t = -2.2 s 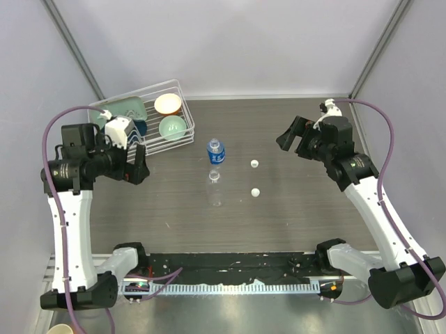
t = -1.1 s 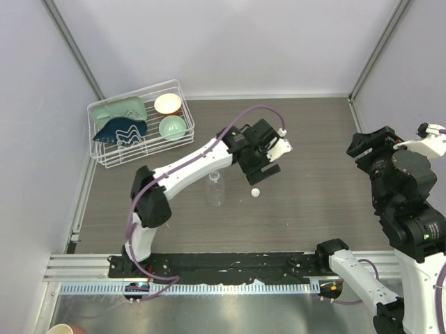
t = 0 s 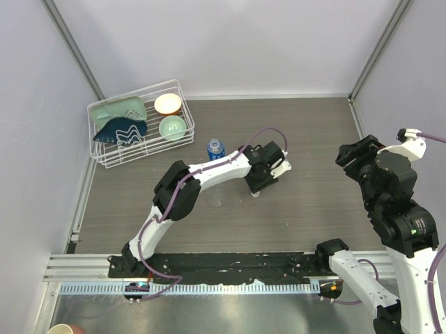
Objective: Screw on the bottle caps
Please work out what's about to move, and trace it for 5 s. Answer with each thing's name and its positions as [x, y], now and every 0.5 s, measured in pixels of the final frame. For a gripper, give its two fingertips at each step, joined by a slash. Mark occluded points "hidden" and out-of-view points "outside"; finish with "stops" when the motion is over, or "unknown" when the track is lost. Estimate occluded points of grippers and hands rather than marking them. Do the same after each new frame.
white cap with blue top: [255, 192] [255, 192] [256, 186] [253, 167] hidden [240, 136] [239, 135] [238, 136] [238, 138] [240, 140] [251, 146]
robot's left gripper: [252, 185]/[256, 193] [254, 187]/[257, 192] [256, 190]/[256, 190] [226, 129]/[226, 129] [221, 160]/[221, 160] [236, 132]/[236, 132] [235, 126]/[235, 126] [235, 131]/[235, 131] [234, 135]/[234, 135] [225, 124]/[238, 138] [198, 150]/[220, 170]
robot's right gripper: [342, 146]/[358, 156] [342, 146]/[356, 155] [340, 145]/[352, 153] [299, 126]/[313, 136] [264, 122]/[272, 128] [239, 126]/[240, 132] [239, 125]/[234, 132] [238, 125]/[233, 131] [233, 128]/[230, 132] [234, 131]/[234, 134] [249, 136]/[251, 139]

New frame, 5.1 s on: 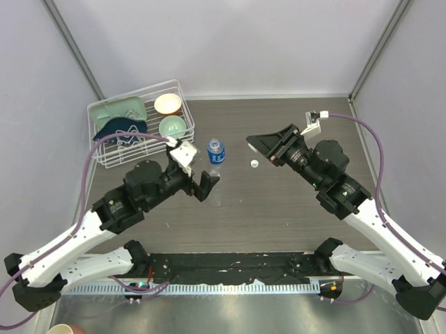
clear plastic bottle: [215, 189] [215, 189] [215, 189] [211, 199] [204, 214] [214, 218] [217, 219] [217, 219] [217, 219] [218, 213] [223, 196]
robot's left gripper: [198, 157]/[220, 177] [197, 163]/[218, 178] [206, 170]/[226, 185] [216, 171]/[224, 177] [224, 198]/[229, 207] [242, 216]/[244, 225] [246, 211]/[249, 229] [238, 198]/[240, 223] [202, 208]/[199, 233] [206, 207]/[203, 231] [205, 214]/[203, 231]
robot's right gripper: [250, 138]/[253, 140] [261, 140]/[266, 142] [266, 143]/[271, 145] [272, 145]/[277, 147] [276, 143]/[282, 145] [289, 142]/[296, 144] [287, 141]/[294, 142] [287, 142]/[295, 144] [286, 140]/[294, 141] [285, 140]/[292, 141] [284, 138]/[291, 139]

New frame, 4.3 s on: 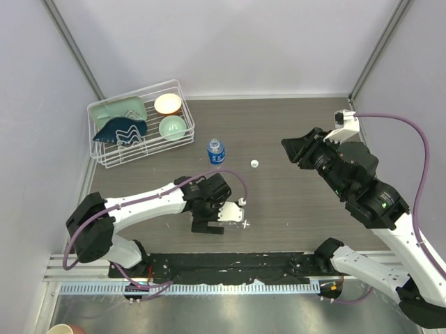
clear plastic bottle: [217, 219] [221, 202] [226, 185] [223, 182] [227, 191] [231, 182] [230, 186] [226, 187] [223, 184] [220, 181] [219, 179]
robot's left gripper: [206, 205]/[203, 230] [205, 210]/[203, 232] [210, 205]/[210, 221] [199, 186]/[204, 205] [229, 195]/[235, 209] [235, 190]/[241, 205] [234, 193]/[240, 208] [231, 191]/[237, 206] [229, 188]/[234, 203] [227, 187]/[233, 202] [226, 184]/[232, 198]
robot's right gripper: [285, 140]/[293, 141] [285, 140]/[292, 141] [282, 133]/[290, 134] [270, 122]/[278, 120] [259, 132]/[265, 128] [240, 129]/[246, 125] [220, 150]/[225, 143] [223, 151]/[227, 144] [219, 153]/[224, 146] [211, 153]/[216, 146] [211, 150]/[217, 143]

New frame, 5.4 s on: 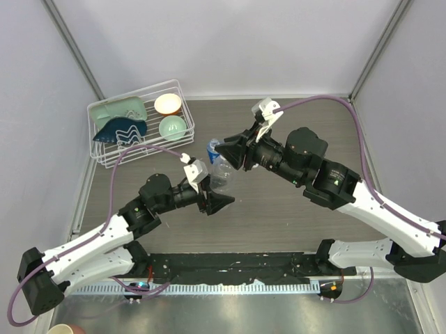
clear plastic bottle: [222, 177] [220, 173] [219, 172] [218, 171] [216, 168] [213, 166] [214, 179] [217, 194] stops
white cap with blue top: hidden hidden hidden hidden hidden [206, 142] [210, 157] [214, 174] stops
robot's left gripper: [227, 182]/[233, 196] [226, 177]/[234, 190] [224, 174]/[232, 187] [224, 173]/[232, 187] [224, 172]/[232, 185] [220, 163]/[229, 176] [229, 185]/[231, 202] [231, 197]/[230, 215] stops
robot's right gripper: [217, 147]/[223, 141] [213, 144]/[221, 139] [211, 145]/[220, 140] [209, 150]/[219, 143] [206, 157]/[221, 145] [220, 185]/[237, 161] [234, 180]/[244, 150] [225, 184]/[226, 154] [220, 185]/[218, 162] [216, 180]/[215, 160] [213, 176]/[212, 166]

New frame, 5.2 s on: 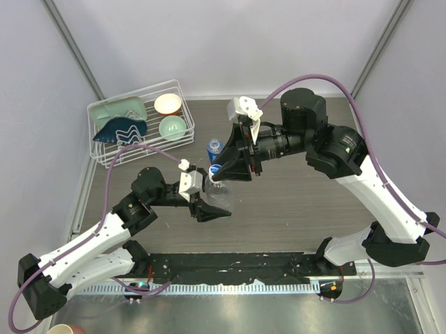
clear plastic bottle: [219, 193] [220, 191] [220, 186] [219, 178] [216, 170] [215, 166] [214, 164] [213, 162] [215, 176] [218, 195] [218, 198]
white cap with blue top: [216, 171] [218, 168] [218, 161] [219, 154] hidden hidden hidden [207, 142] [212, 155] [215, 171] [215, 172]
robot's left gripper: [231, 194]/[231, 212] [230, 193]/[231, 210] [228, 190]/[231, 205] [223, 182]/[229, 196] [217, 174]/[226, 187] [213, 170]/[223, 182] [212, 163]/[223, 174] [211, 158]/[222, 169] [227, 181]/[231, 197] [232, 201]/[229, 218] [232, 203]/[228, 220]
robot's right gripper: [213, 176]/[212, 166] [215, 173]/[216, 163] [214, 166]/[216, 156] [214, 158]/[218, 150] [213, 151]/[219, 145] [211, 148]/[219, 144] [209, 149]/[220, 142] [210, 159]/[225, 146] [237, 168]/[242, 143] [223, 178]/[222, 153] [216, 180]/[212, 159]

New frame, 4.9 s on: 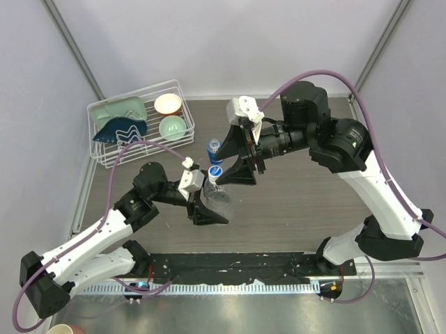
clear plastic bottle: [218, 198] [218, 197] [218, 196] [218, 185] [215, 170] [210, 160] [208, 159] [206, 158] [210, 183] [212, 201] [212, 205]
white cap with blue top: [215, 173] [215, 172] [215, 171] [216, 159] [216, 150] hidden hidden [200, 138] [205, 161] [207, 176] [206, 178]
robot's left gripper: [232, 202]/[228, 220] [231, 203]/[228, 220] [231, 201]/[229, 219] [228, 192]/[229, 209] [222, 175]/[228, 190] [210, 161]/[220, 173] [206, 162]/[216, 174] [207, 154]/[218, 166] [226, 183]/[228, 200] [227, 209]/[221, 226] [226, 210]/[221, 227]
robot's right gripper: [217, 181]/[213, 159] [214, 179]/[211, 159] [212, 174]/[210, 165] [211, 166]/[212, 156] [213, 150]/[217, 143] [200, 141]/[209, 136] [203, 143]/[213, 140] [196, 147]/[216, 136] [232, 175]/[241, 149] [210, 180]/[209, 155] [207, 184]/[202, 160]

